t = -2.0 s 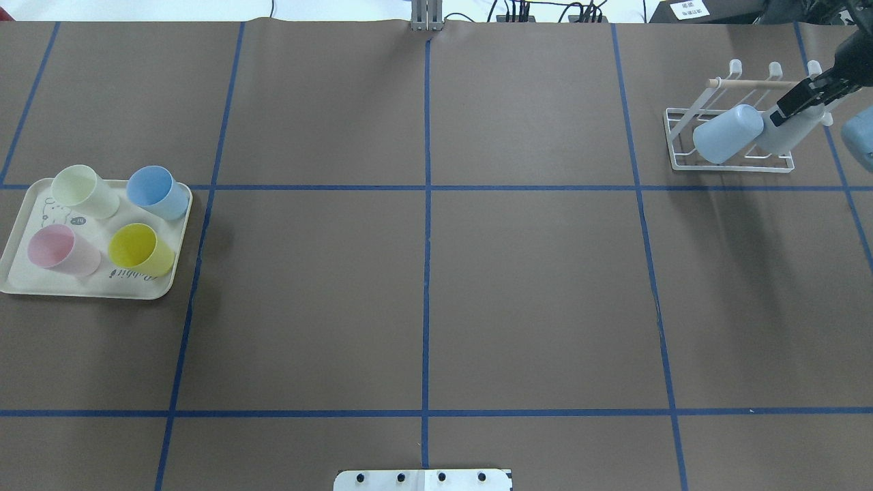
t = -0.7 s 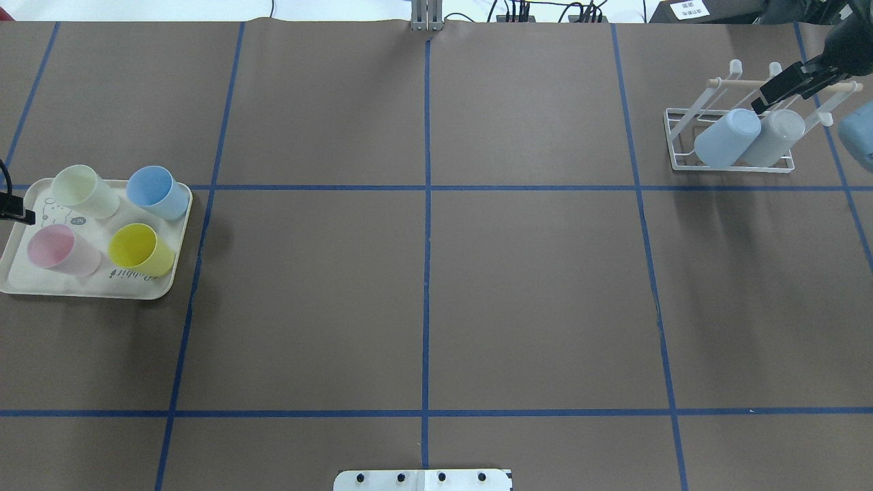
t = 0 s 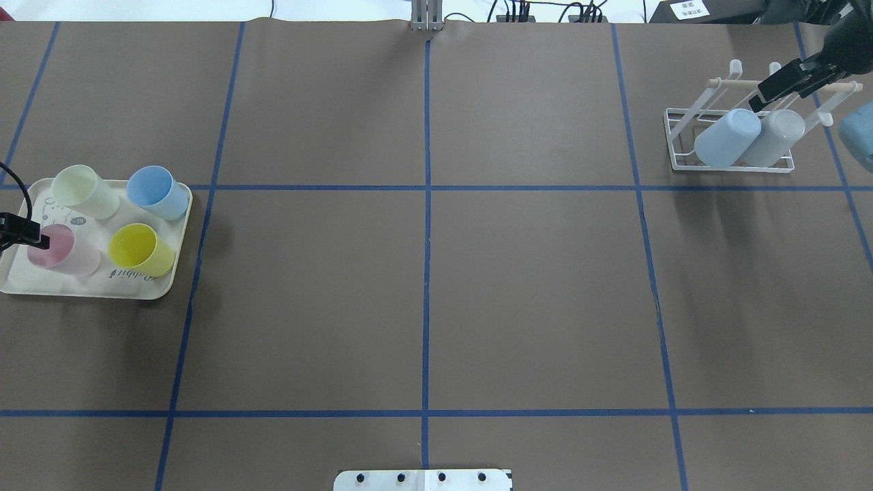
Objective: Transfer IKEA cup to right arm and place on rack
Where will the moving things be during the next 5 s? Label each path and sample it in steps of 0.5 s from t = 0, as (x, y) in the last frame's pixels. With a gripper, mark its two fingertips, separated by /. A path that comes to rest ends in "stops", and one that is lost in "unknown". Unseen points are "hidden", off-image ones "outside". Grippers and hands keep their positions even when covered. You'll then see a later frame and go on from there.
pink cup: (64, 251) (64, 251) (43, 223) (38, 188) (120, 148) (264, 177) (325, 208) (373, 219) (375, 177) (363, 137) (358, 124)
robot's left gripper: outside/(45, 242) (23, 252)/(44, 249) (27, 238)/(28, 238) outside (80, 160)/(81, 159) (244, 193)/(245, 192) (314, 251)/(315, 250) (338, 247)/(339, 245) (344, 214)/(345, 212) (332, 174)/(332, 172) (331, 163)/(331, 160)
robot's right gripper: (754, 107)/(797, 93) (752, 110)/(795, 96) (744, 111)/(787, 98) (731, 108)/(774, 98) (664, 124)/(712, 123) (575, 136)/(619, 158) (530, 114)/(557, 157) (491, 115)/(509, 165) (474, 133)/(486, 182) (443, 142)/(453, 194) (426, 141)/(432, 196)

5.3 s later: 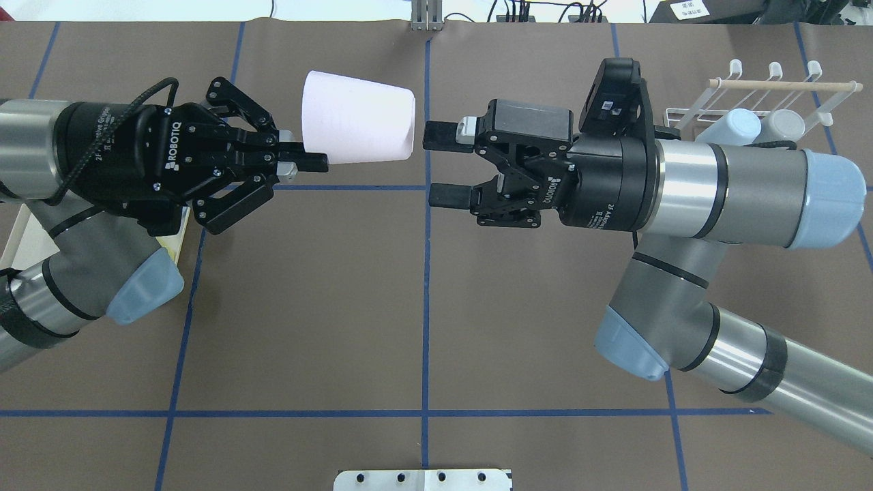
pink cup: (357, 120) (371, 131) (375, 138) (378, 145) (382, 151) (385, 159) (387, 164) (392, 165) (421, 164) (476, 158) (644, 108)
robot's left gripper: (331, 160)/(331, 158) (344, 171)/(345, 169) (349, 180)/(349, 178) (351, 185)/(351, 183) (354, 192)/(354, 190) (356, 198)/(357, 195) (359, 207)/(359, 203) (353, 235)/(357, 183) (316, 274)/(326, 176) (292, 240)/(297, 157) (240, 187)/(245, 122)
robot's right gripper: (422, 138)/(427, 191) (417, 134)/(421, 187) (416, 134)/(420, 187) (416, 134)/(420, 187) (416, 134)/(419, 187) (412, 136)/(415, 186) (405, 144)/(408, 182) (410, 145)/(411, 183) (430, 139)/(430, 176) (516, 139)/(523, 157) (668, 81)/(684, 95)

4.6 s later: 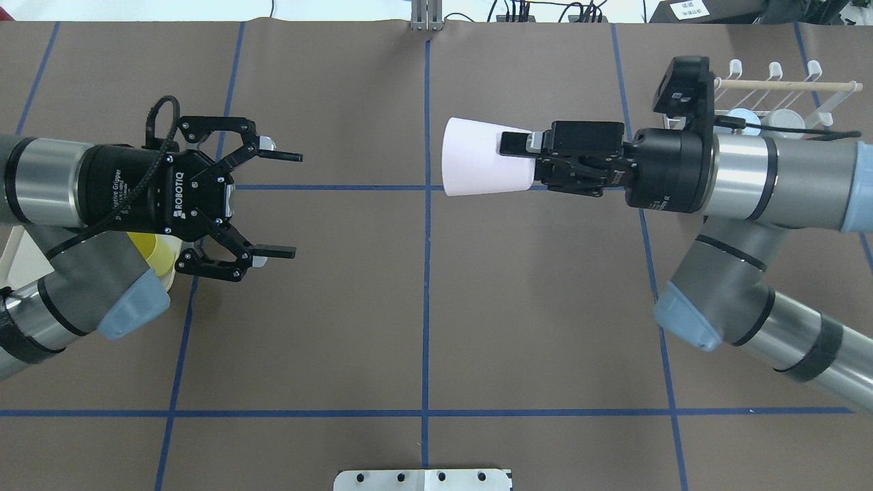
pink cup: (488, 157) (683, 104) (809, 104) (860, 109) (869, 104) (867, 104) (856, 111) (844, 117) (837, 121) (822, 125) (810, 129)
robot's left gripper: (284, 228)/(288, 149) (228, 178)/(235, 115) (179, 134)/(193, 81) (108, 109)/(131, 70) (37, 93)/(74, 69) outside/(38, 101) outside/(31, 110) outside/(31, 112) outside/(31, 112) outside/(30, 137) outside/(18, 159)
robot's right gripper: (541, 128)/(550, 145) (702, 76)/(719, 88) (828, 96)/(850, 99) outside outside outside (855, 99)/outside (843, 106)/outside (826, 111)/(857, 107) (815, 112)/(857, 107) (812, 108)/(856, 102)

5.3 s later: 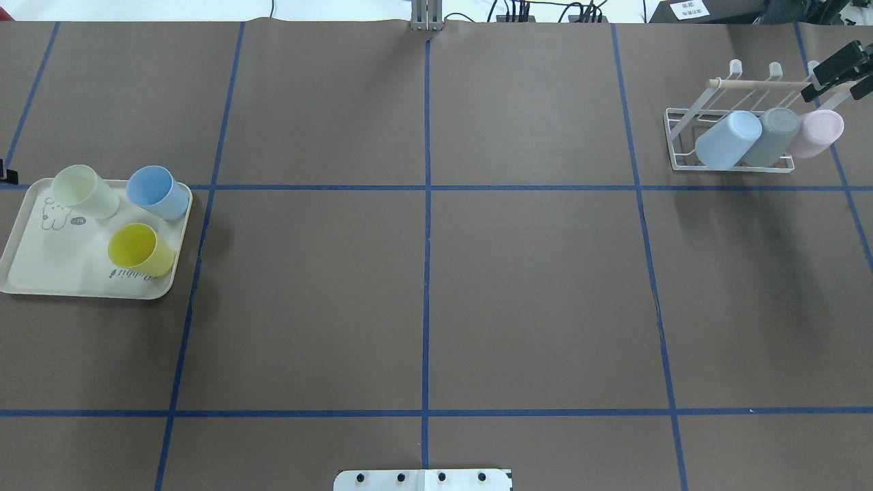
pale greenish-white cup: (85, 192) (85, 192) (85, 192) (85, 192) (82, 186) (66, 159) (48, 112) (193, 136) (320, 156) (366, 158) (411, 160)
robot's left gripper: outside/(15, 179) outside/(46, 187) (10, 188)/(61, 180) (32, 198)/(79, 192) (59, 199)/(75, 197) (36, 162)/(38, 162) outside/(0, 113) (130, 126)/(131, 124) (311, 188)/(312, 187) (397, 217)/(398, 215) (417, 205)/(417, 203)
robot's right gripper: (806, 97)/(850, 95) (799, 85)/(845, 87) (800, 89)/(847, 91) (796, 96)/(842, 98) (794, 98)/(840, 100) (793, 99)/(838, 101) (777, 100)/(823, 102) (694, 119)/(741, 128) (621, 117)/(658, 144) (594, 111)/(614, 148) (553, 149)/(551, 186)

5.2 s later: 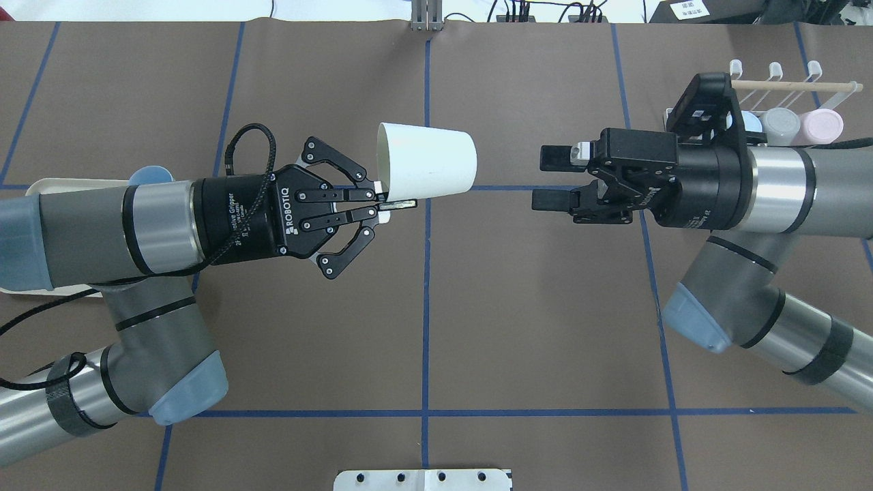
pale greenish-white cup: (426, 161) (434, 167) (449, 176) (458, 181) (461, 184) (464, 186) (483, 178) (510, 166) (598, 138) (682, 95) (753, 47)
robot's left gripper: (416, 199)/(416, 196) (426, 201)/(425, 198) (441, 218)/(440, 215) (451, 227)/(451, 224) (453, 227)/(453, 225) (453, 227)/(453, 224) (453, 239)/(449, 212) (386, 231)/(373, 138) (285, 184)/(298, 121) (199, 145)/(238, 106) (148, 140)/(202, 117)
robot's right gripper: (539, 159)/(532, 196) (503, 150)/(491, 195) (489, 143)/(477, 189) (479, 141)/(468, 188) (473, 149)/(463, 194) (470, 153)/(461, 195) (467, 157)/(460, 192) (511, 138)/(502, 169) (595, 118)/(604, 130) (693, 68)/(716, 71) (748, 33)/(783, 24)

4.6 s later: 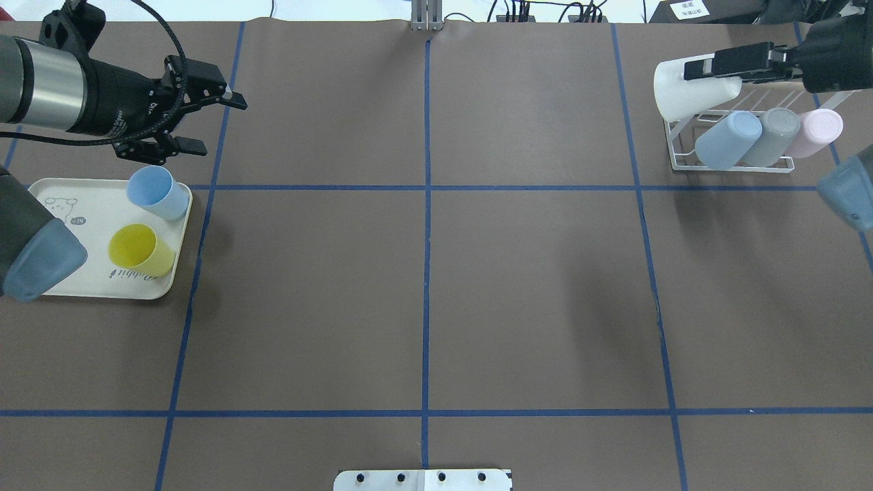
pale greenish-white cup: (696, 87) (769, 36) (780, 31) (774, 31) (748, 34) (742, 42) (744, 59) (733, 75) (723, 83) stops
robot's left gripper: (183, 142)/(226, 108) (146, 142)/(200, 119) (143, 145)/(197, 123) (144, 145)/(198, 123) (144, 145)/(198, 123) (144, 146)/(198, 123) (128, 159)/(182, 138) (72, 209)/(130, 196) (70, 245)/(129, 235) (80, 254)/(130, 246) (108, 266)/(128, 263)
robot's right gripper: (710, 60)/(737, 61) (754, 27)/(790, 15) (763, 21)/(798, 8) (748, 29)/(781, 17) (727, 29)/(760, 18) (721, 43)/(753, 31) (725, 62)/(756, 51) (724, 70)/(756, 58) (719, 58)/(761, 42) (747, 21)/(791, 9) (773, 50)/(817, 41)

